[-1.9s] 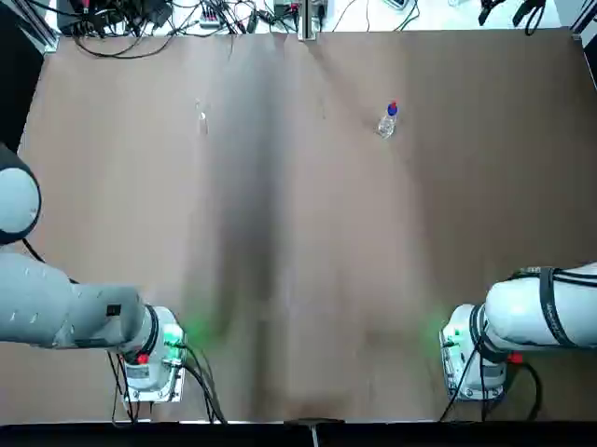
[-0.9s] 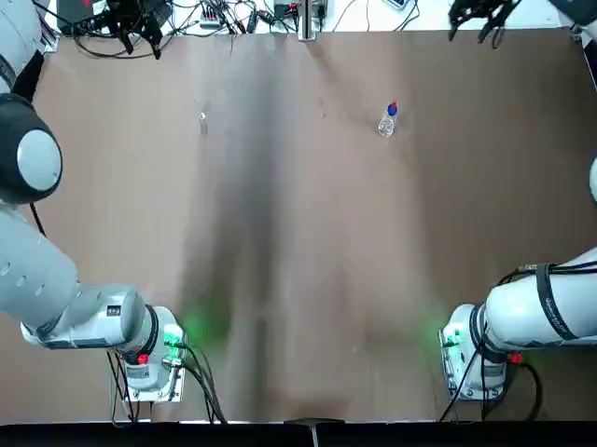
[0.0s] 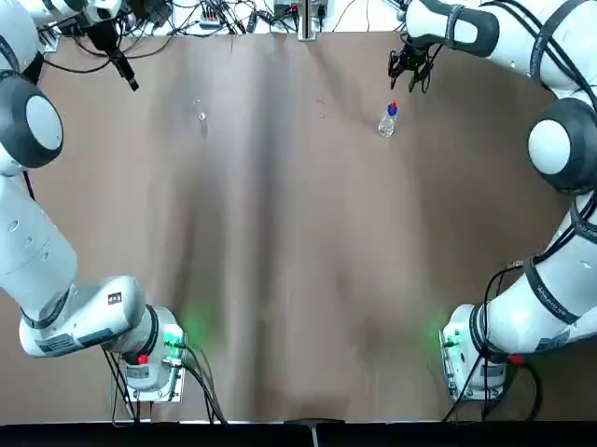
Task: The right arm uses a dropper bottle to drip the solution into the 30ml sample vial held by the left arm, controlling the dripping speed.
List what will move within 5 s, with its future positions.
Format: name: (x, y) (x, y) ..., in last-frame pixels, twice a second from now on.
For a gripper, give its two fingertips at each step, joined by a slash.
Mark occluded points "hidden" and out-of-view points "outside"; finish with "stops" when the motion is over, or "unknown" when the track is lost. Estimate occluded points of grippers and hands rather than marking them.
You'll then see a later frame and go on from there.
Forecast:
left gripper: (134, 89)/(137, 87) (144, 94)/(146, 81) (159, 100)/(161, 80) (177, 106)/(182, 83) (183, 111)/(188, 87) (187, 115)/(190, 92) (190, 120)/(192, 97) (195, 119)/(196, 98) (200, 117)/(200, 98) (203, 116)/(203, 99) (205, 114)/(203, 102)
right gripper: (392, 88)/(410, 91) (389, 99)/(405, 101) (389, 104)/(401, 106) (390, 105)/(400, 107) stops

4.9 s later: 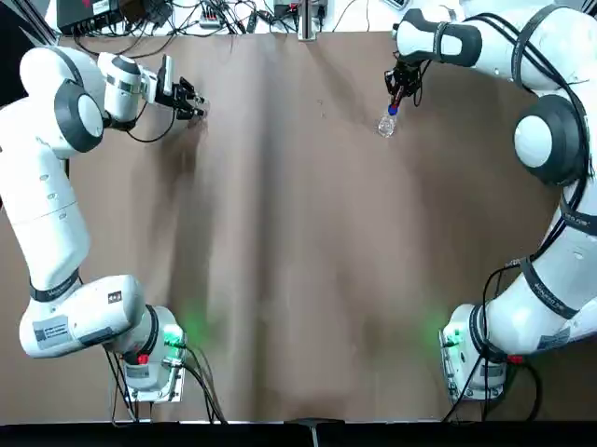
clear glass sample vial: (201, 111) (202, 108) (205, 97) (226, 81) (256, 80) (274, 86) (290, 94) (306, 101) (313, 107) (319, 112) (322, 114)
glass dropper with red bulb: (390, 114) (390, 114) (392, 112) (392, 112) (393, 108) (394, 104) (395, 100) (396, 96) (396, 90) (391, 84) (376, 81)
left gripper: (204, 114)/(203, 102) (206, 113)/(205, 103) (209, 103)/(209, 93) (230, 90)/(232, 80) (260, 89)/(261, 79) (277, 95)/(278, 85) (293, 103)/(293, 93) (308, 110)/(309, 100) (315, 116)/(316, 106) (321, 121)/(322, 111) (324, 123)/(325, 113)
right gripper: (392, 104)/(396, 106) (392, 104)/(397, 106) (393, 101)/(397, 103) (393, 101)/(397, 102) (395, 96)/(400, 98) (396, 91)/(401, 93) (397, 87)/(403, 89) (398, 82)/(404, 84) (399, 75)/(404, 77) (394, 69)/(400, 71) (379, 67)/(385, 69)

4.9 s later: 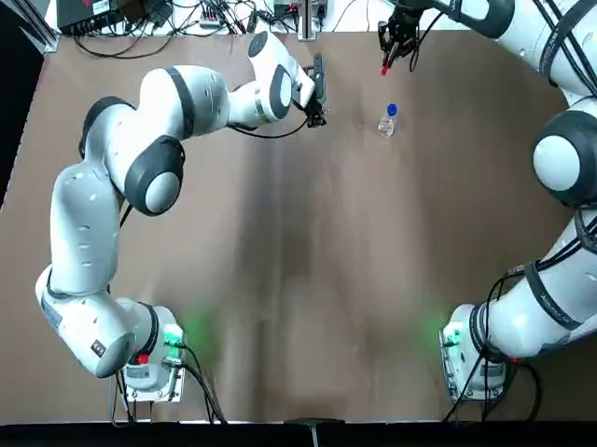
glass dropper with red bulb: (381, 81) (365, 82) (349, 84) (336, 86) (332, 90) (331, 93) stops
right gripper: (383, 66)/(389, 68) (368, 68)/(374, 70) (353, 69)/(358, 72) (339, 72)/(345, 74) (336, 76)/(341, 78) (334, 79)/(340, 82) stops

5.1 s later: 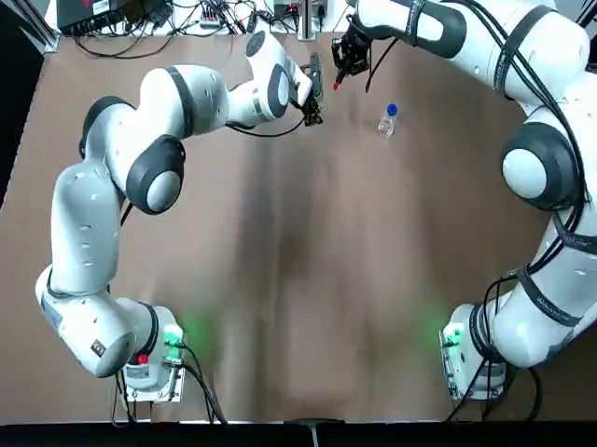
clear glass sample vial: (320, 113) (320, 113) (316, 109) (302, 98) (276, 90) (249, 87) (226, 90) (216, 91) (213, 94) (213, 96) (214, 100)
glass dropper with red bulb: (331, 95) (333, 92) (332, 88) (341, 80) (372, 72) (394, 73) (403, 83) (404, 90) (401, 90) (399, 94) (397, 97)
left gripper: (322, 122)/(323, 112) (322, 122)/(323, 112) (318, 119)/(319, 108) (305, 107)/(305, 97) (278, 99)/(279, 88) (253, 96)/(253, 86) (230, 100)/(231, 89) (219, 99)/(220, 89) (217, 101)/(218, 91) stops
right gripper: (337, 82)/(340, 84) (338, 79)/(342, 81) (338, 75)/(341, 77) (346, 66)/(350, 67) (378, 57)/(382, 59) (399, 58)/(403, 60) (407, 69)/(411, 71) (407, 77)/(411, 79) (404, 77)/(409, 79) (402, 81)/(406, 82) (400, 83)/(405, 85)

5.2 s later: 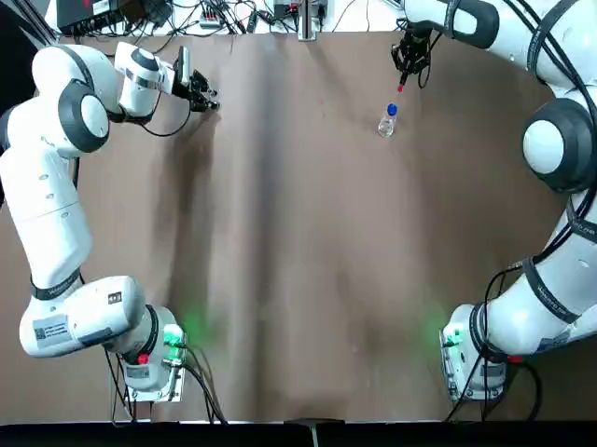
glass dropper with red bulb: (396, 97) (396, 97) (396, 97) (396, 97) (396, 96) (396, 96) (396, 99) (396, 100) (392, 109) stops
left gripper: (218, 106)/(216, 93) (206, 107)/(205, 91) (194, 107)/(193, 88) (183, 90)/(184, 85) (172, 78)/(187, 77) (156, 61)/(181, 69) (138, 50)/(165, 65) (129, 35)/(165, 41) (118, 30)/(155, 31) (112, 28)/(150, 27) (102, 32)/(138, 30)
right gripper: (399, 84)/(404, 86) (399, 83)/(403, 85) (399, 83)/(403, 85) (399, 83)/(404, 85) (399, 82)/(404, 84) (399, 82)/(404, 84) (399, 86)/(404, 88) (398, 87)/(403, 88) (394, 86)/(407, 89) (395, 76)/(414, 80) (445, 40)/(470, 43)

